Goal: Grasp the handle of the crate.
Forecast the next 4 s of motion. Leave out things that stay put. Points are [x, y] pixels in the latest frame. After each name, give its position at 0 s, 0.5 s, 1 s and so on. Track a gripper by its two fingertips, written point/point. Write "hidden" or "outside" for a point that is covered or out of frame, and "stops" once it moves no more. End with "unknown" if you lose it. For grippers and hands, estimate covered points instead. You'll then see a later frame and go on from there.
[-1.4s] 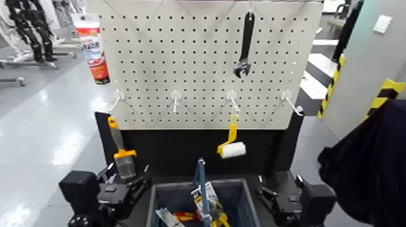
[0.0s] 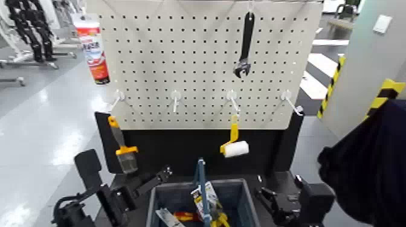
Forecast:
gray tool crate with blue handle: [202, 204] [202, 204] [202, 204] [203, 203] [203, 202] [204, 201] [203, 200] [210, 198] [211, 198]
left gripper: [150, 197]/[170, 170] [168, 200]/[184, 172] [185, 204]/[198, 175] [194, 201]/[204, 177] [200, 196]/[208, 179] [207, 192]/[212, 182] [212, 189]/[216, 182] [219, 187]/[223, 180] [222, 186]/[226, 179]

